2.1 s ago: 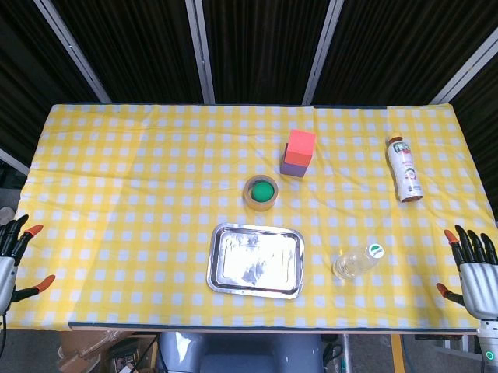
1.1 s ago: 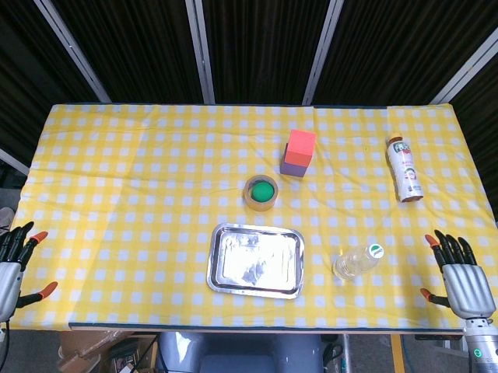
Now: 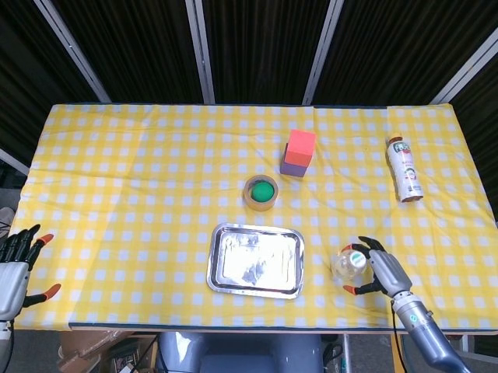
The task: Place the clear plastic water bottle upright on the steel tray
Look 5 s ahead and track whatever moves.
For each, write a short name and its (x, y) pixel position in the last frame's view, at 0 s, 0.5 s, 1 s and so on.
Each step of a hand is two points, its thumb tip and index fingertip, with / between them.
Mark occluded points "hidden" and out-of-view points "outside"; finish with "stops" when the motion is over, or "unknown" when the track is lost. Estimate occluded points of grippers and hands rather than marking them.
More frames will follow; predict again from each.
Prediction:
clear plastic water bottle: (348, 263) (359, 259) (332, 267) (272, 283) (273, 269) (333, 248) (353, 249) (276, 274) (293, 267) (306, 270) (270, 293)
right robot hand: (344, 287)/(342, 249) (344, 271)/(349, 246) (318, 282)/(321, 253) (262, 299)/(264, 269) (262, 285)/(265, 254) (318, 263)/(324, 233) (336, 265)/(341, 235) (264, 291)/(265, 260) (280, 283)/(283, 253) (294, 286)/(296, 256) (260, 311)/(259, 280)

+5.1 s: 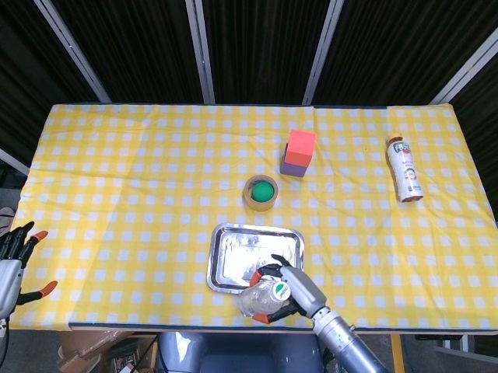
clear plastic water bottle: (263, 298) (303, 278) (327, 265) (327, 240) (321, 268) (319, 262) (336, 249) (321, 275) (299, 279) (273, 278) (269, 273)
right robot hand: (254, 316)/(251, 285) (293, 293)/(295, 263) (315, 281)/(316, 250) (313, 258)/(314, 223) (312, 289)/(310, 254) (310, 282)/(308, 246) (326, 272)/(322, 235) (311, 296)/(309, 262) (287, 297)/(287, 265) (263, 295)/(263, 265) (259, 288)/(261, 258)

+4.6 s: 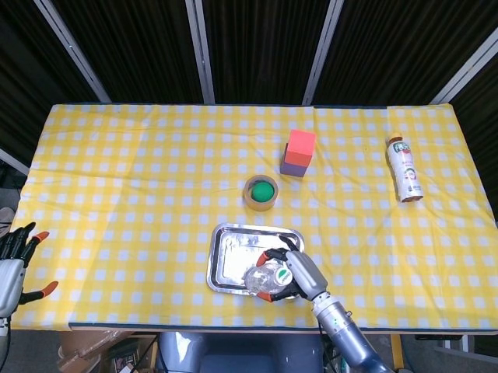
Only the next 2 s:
right robot hand: (258, 295)/(258, 265) (260, 286)/(261, 257) (261, 288)/(261, 252) (270, 292)/(271, 243) (323, 298)/(322, 240)

